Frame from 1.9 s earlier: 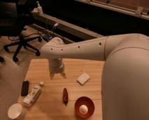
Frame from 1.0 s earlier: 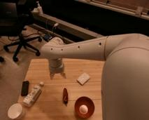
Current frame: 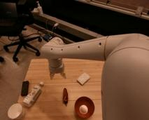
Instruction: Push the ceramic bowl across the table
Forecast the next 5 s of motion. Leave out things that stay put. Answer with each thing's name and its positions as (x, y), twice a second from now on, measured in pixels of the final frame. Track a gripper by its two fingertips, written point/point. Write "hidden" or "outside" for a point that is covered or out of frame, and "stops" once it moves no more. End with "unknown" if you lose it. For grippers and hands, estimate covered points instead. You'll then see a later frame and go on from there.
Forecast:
robot's right gripper: (52, 79)/(67, 78) (55, 79)/(70, 79) (66, 84)/(81, 86) (74, 89)/(89, 93) (78, 90)/(94, 96) (86, 95)/(100, 104) (92, 103)/(106, 114) (93, 104)/(107, 115) (91, 105)/(105, 116) (90, 103)/(104, 113) (90, 103)/(104, 112)

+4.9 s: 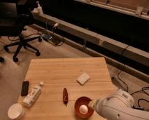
robot's right gripper: (90, 103)/(104, 112) (85, 102)/(99, 111) (85, 102)/(99, 111) (85, 102)/(99, 111) (85, 102)/(99, 111) (83, 101)/(96, 111) (87, 95)/(99, 106) (96, 93)/(109, 103) (102, 102)/(107, 106) (104, 107)/(105, 108) (99, 110)/(100, 110)

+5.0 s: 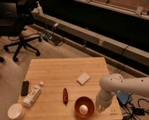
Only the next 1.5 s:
red ceramic bowl: (85, 107) (77, 105) (65, 105) (54, 105)
white egg: (84, 109) (77, 107) hidden hidden
red chili pepper: (65, 96) (65, 96) (60, 97) (54, 98)
robot's right gripper: (99, 110)/(100, 110) (90, 109)/(91, 109) (80, 104)/(81, 104) (68, 105)/(69, 105)

